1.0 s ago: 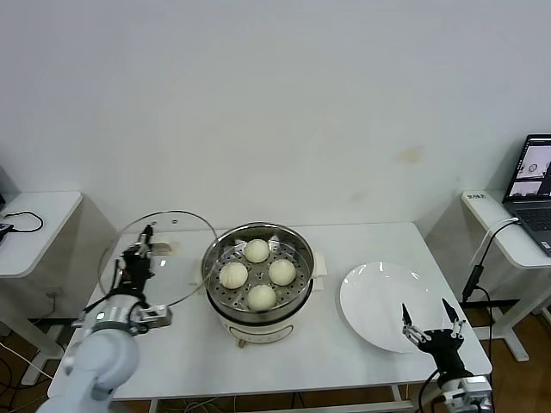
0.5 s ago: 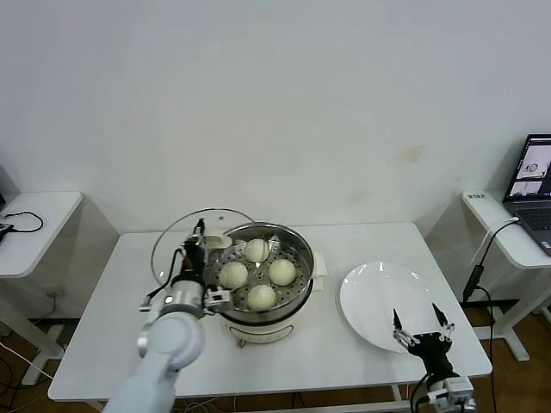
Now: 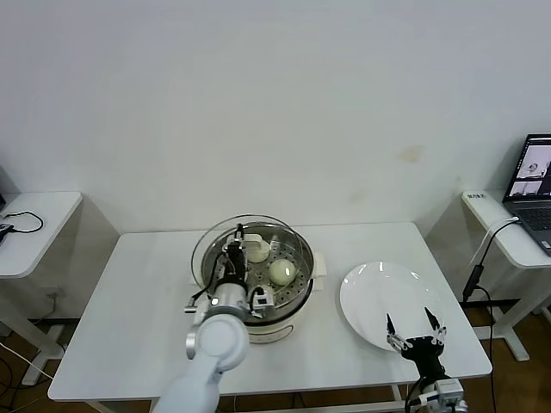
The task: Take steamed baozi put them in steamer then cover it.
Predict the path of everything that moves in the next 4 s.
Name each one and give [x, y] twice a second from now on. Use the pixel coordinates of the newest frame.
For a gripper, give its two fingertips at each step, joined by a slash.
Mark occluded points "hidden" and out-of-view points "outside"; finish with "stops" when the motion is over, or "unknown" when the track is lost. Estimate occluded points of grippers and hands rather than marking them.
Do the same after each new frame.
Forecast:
glass lid with white handle: [247, 257] [252, 260] [256, 263] stops
robot's left gripper: [240, 225]/[241, 228] [254, 229]/[254, 231] [255, 232]/[255, 234] [254, 233]/[254, 236] [252, 230]/[254, 243] [244, 230]/[251, 255] [200, 249]/[229, 272] [132, 284]/[176, 289] [111, 310]/[155, 308]
robot's right gripper: [428, 311]/[392, 315] [425, 313]/[389, 317] [423, 314]/[388, 318] [423, 314]/[387, 319] [421, 315]/[385, 321] [422, 318]/[386, 324] [426, 321]/[390, 327] [428, 323]/[392, 331] [418, 322]/[382, 330]

